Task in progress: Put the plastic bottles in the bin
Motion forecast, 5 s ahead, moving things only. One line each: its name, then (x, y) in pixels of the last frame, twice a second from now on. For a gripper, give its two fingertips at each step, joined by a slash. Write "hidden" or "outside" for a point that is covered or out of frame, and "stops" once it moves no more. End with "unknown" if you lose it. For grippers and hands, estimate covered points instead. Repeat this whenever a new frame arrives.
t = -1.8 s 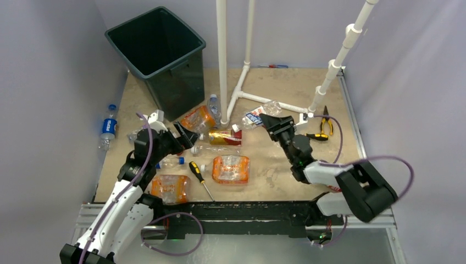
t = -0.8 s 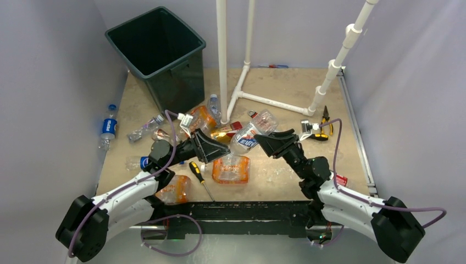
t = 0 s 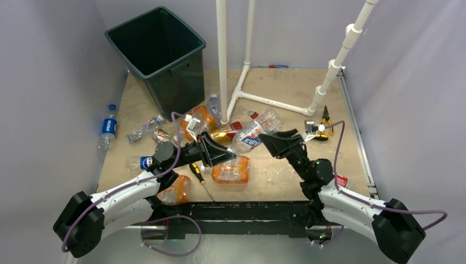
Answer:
clear bottle with blue and white label: (255, 131) (254, 137) (252, 142) (251, 147) (239, 147) (239, 142) (241, 138) (253, 139) (253, 136) (249, 132) (244, 131)
robot's left gripper: (235, 152)/(235, 154) (227, 133)/(230, 137) (218, 139)/(221, 145) (222, 152)/(223, 157) (214, 147)/(216, 154) (216, 140)/(218, 146) (222, 131)/(223, 138) (204, 119)/(216, 142) (220, 98)/(233, 115) (230, 91)/(240, 110) (243, 100)/(247, 114)
robot's right gripper: (260, 134)/(260, 130) (263, 130)/(272, 120) (275, 121)/(293, 103) (248, 121)/(262, 98) (241, 142)/(247, 117) (241, 153)/(244, 128) (235, 153)/(236, 137) (246, 148)/(249, 134) (243, 141)/(246, 129) (240, 138)/(242, 127) (237, 138)/(239, 127)

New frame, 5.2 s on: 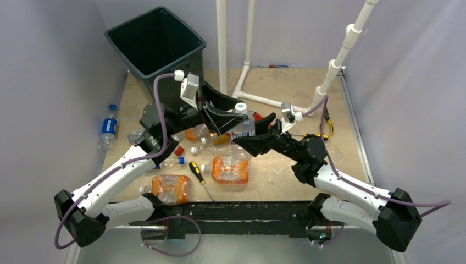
clear bottle with blue and white label: (242, 131) (237, 129) (198, 96) (165, 63) hidden hidden (159, 57) hidden hidden hidden hidden
robot's left gripper: (245, 103)/(247, 116) (244, 105)/(246, 111) (176, 64)/(184, 68) (154, 12)/(164, 11) (131, 10)/(139, 6) (136, 39)/(142, 35) (139, 51)/(159, 41) (102, 49)/(124, 31) (149, 123)/(166, 111) (159, 141)/(175, 128) (178, 146)/(193, 138)
robot's right gripper: (234, 138)/(236, 127) (231, 142)/(235, 123) (257, 143)/(265, 122) (257, 146)/(268, 132) (254, 149)/(267, 139) (255, 143)/(271, 139) (259, 141)/(276, 137) (263, 133)/(282, 131) (237, 158)/(253, 148) (228, 170)/(244, 159) (225, 169)/(242, 160)

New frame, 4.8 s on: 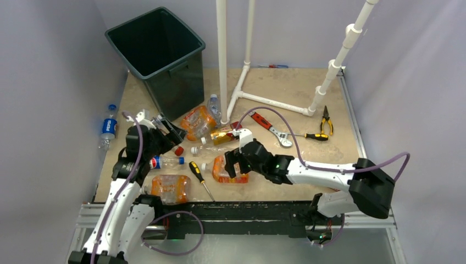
wide bottle with orange label: (229, 169) (230, 173) (231, 176) (233, 174) (235, 171) stops
robot's left gripper: (170, 141)/(186, 132) (190, 147)/(205, 142) (205, 164)/(222, 163) (212, 185)/(231, 187) (219, 174)/(238, 176) (215, 166)/(235, 168) (213, 164)/(233, 165) (217, 171)/(231, 172) (221, 173)/(229, 173) (220, 174)/(228, 175) (218, 177)/(226, 177)
robot's right gripper: (225, 167)/(243, 158) (230, 173)/(248, 164) (235, 174)/(252, 166) (236, 178)/(251, 171) (244, 180)/(256, 175) (241, 174)/(257, 170) (241, 167)/(258, 164) (238, 167)/(252, 164) (241, 167)/(248, 165) (243, 169)/(249, 167) (241, 170)/(254, 167)

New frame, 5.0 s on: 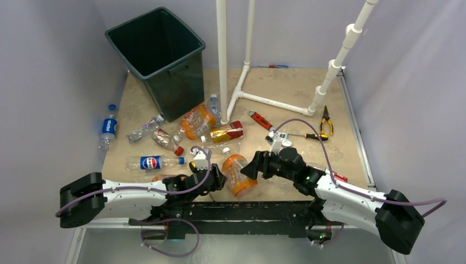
robot's left gripper: (218, 177)/(226, 177) (217, 178)/(224, 178) (214, 179)/(221, 179) (212, 176)/(223, 176) (214, 176)/(224, 176) (216, 175)/(226, 175) (216, 175)/(226, 175) (215, 175)/(225, 174) (207, 172)/(218, 171) (202, 139)/(213, 144) (223, 134)/(234, 146)
robot's right gripper: (241, 170)/(254, 167) (236, 171)/(250, 167) (236, 169)/(246, 165) (238, 173)/(248, 169) (237, 171)/(249, 166) (233, 175)/(243, 170) (229, 173)/(242, 169) (226, 172)/(241, 166) (234, 170)/(242, 166) (239, 168)/(243, 159) (240, 173)/(242, 164)

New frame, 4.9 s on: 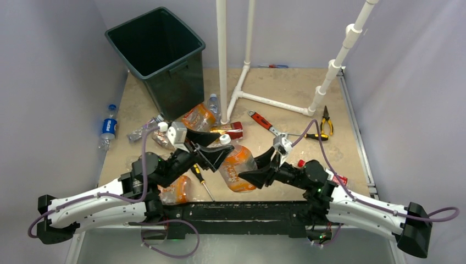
wide bottle with orange label: (237, 166) (241, 167) (244, 169) (244, 168) (233, 145) (175, 98) (161, 57) (161, 50) (163, 53) hidden hidden
robot's left gripper: (221, 133)/(233, 145) (230, 136)/(243, 152) (240, 141)/(245, 147) (241, 140)/(246, 147) (227, 118)/(233, 124) (150, 72)/(161, 72) (147, 15)/(160, 14) outside (145, 29)/(152, 26) (150, 42)/(158, 39) (146, 52)/(168, 42)
robot's right gripper: (239, 173)/(241, 164) (245, 175)/(246, 164) (245, 177)/(245, 166) (244, 177)/(245, 165) (240, 182)/(242, 162) (246, 172)/(252, 154) (241, 173)/(249, 159) (244, 176)/(250, 162) (242, 175)/(251, 163) (244, 172)/(253, 164) (246, 171)/(256, 163)

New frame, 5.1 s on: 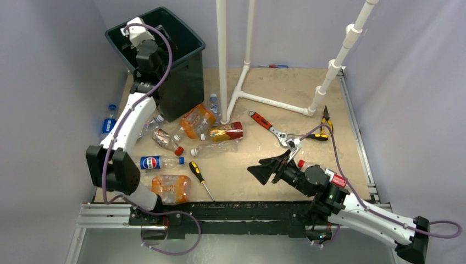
robot's left gripper: (143, 48)/(165, 36) (141, 82)/(161, 72) (174, 137)/(191, 130) (185, 146)/(201, 141) (184, 150)/(200, 144) stops
robot's right gripper: (248, 168)/(259, 161) (253, 149)/(268, 145) (254, 144)/(272, 147) (281, 131)/(299, 141) (243, 145)/(261, 146) (231, 137)/(245, 135) (227, 138)/(237, 135) (221, 153)/(230, 148) (217, 158)/(233, 148) (214, 160)/(228, 149) (221, 162)/(231, 154)

